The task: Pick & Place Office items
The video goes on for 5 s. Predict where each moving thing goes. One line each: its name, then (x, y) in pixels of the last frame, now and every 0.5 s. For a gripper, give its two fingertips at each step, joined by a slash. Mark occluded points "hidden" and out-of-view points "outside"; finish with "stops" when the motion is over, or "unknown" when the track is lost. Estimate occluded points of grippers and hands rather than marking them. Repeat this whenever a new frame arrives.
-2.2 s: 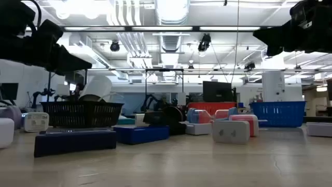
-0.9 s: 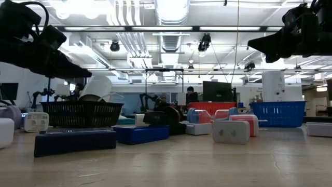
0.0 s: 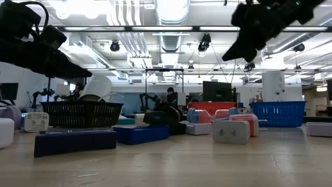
clear hourglass with blue caps: (212, 115) (212, 115) (212, 115) (212, 115) (213, 115) (210, 111) (204, 86) (204, 20) stops
robot's left gripper: (92, 75)/(91, 75) (92, 73)/(92, 73) (91, 75)/(91, 75) (91, 76)/(91, 76) (91, 76)/(91, 76) (91, 76)/(91, 76) (91, 76)/(91, 76) (97, 32)/(97, 31) (129, 4)/outside (168, 4)/outside (189, 10)/outside
robot's right gripper: (223, 58)/(223, 58) (228, 62)/(229, 67) (227, 91)/(232, 89) (231, 108)/(237, 103) (226, 116)/(234, 111) (229, 121)/(233, 118) (219, 85)/(221, 87) (221, 23)/(221, 29) (219, 28)/(219, 32) (223, 25)/(221, 31) (221, 25)/(220, 32)

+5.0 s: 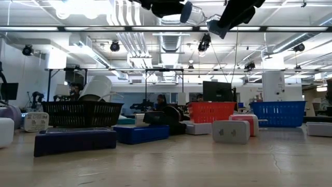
clear hourglass with blue caps: (205, 20) (205, 19) (205, 19) (198, 12) (191, 5) hidden hidden hidden hidden hidden hidden
robot's left gripper: (189, 10)/outside (194, 15)/(190, 6) (193, 14)/(190, 8) (193, 14)/(190, 9) outside outside outside outside outside outside outside
robot's right gripper: (221, 25)/(220, 32) (221, 25)/(220, 31) (221, 25)/(220, 31) (222, 25)/(219, 30) (224, 9)/(221, 18) outside outside outside outside outside outside

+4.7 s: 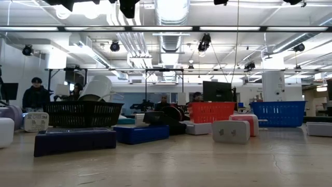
clear hourglass with blue caps: hidden hidden hidden hidden hidden hidden hidden (252, 47) (258, 68) (262, 89) (264, 101)
robot's left gripper: outside outside outside outside outside (102, 12)/(90, 0) (93, 34)/(92, 33) stops
robot's right gripper: outside outside outside outside outside outside (229, 5)/(228, 10) (264, 30)/(261, 34) (264, 60)/(264, 63) (266, 81)/(265, 83) (264, 89)/(265, 91)

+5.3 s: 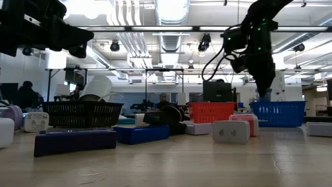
robot's left gripper: (93, 35)/(92, 35) (93, 37)/(92, 37) (93, 37)/(92, 37) (92, 38)/(92, 37) (96, 42)/(96, 42) (97, 43)/(96, 42) (96, 47)/(96, 47) (118, 48)/(118, 48) (156, 84)/(156, 84) (162, 111)/(158, 112) (165, 114)/(161, 117)
robot's right gripper: (262, 96)/(263, 98) (253, 98)/(255, 100) (250, 80)/(252, 84) outside/(240, 8) (251, 17)/(246, 27) (251, 27)/(248, 32) (256, 17)/(254, 19) (256, 12)/(255, 13) (255, 19)/(255, 20) (255, 22)/(254, 22) (255, 24)/(254, 25)

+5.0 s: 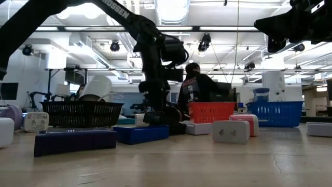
small dark purple block: hidden hidden hidden (141, 64) (113, 34) (97, 45) (108, 46) (140, 30) (164, 50) (185, 79) (203, 102)
robot's left gripper: (165, 114)/(161, 117) (163, 122)/(160, 125) (160, 116)/(158, 117) (152, 58)/(149, 55) (114, 29)/(110, 24) (102, 44)/(96, 38) (103, 52)/(98, 46) (141, 27)/(141, 22) (189, 57)/(190, 53) (211, 96)/(212, 93) (209, 105)/(210, 105)

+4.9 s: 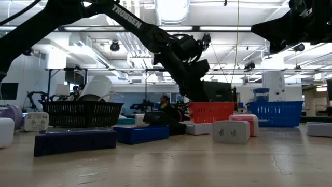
robot's left gripper: (208, 105)/(210, 105) (209, 107)/(211, 107) (209, 109)/(211, 109) (209, 110)/(211, 111) (208, 111)/(212, 111) (191, 41)/(191, 36) (132, 17)/(132, 17) (103, 50)/(102, 50) (95, 52)/(95, 51) (91, 45)/(91, 45) (55, 68)/(55, 67)

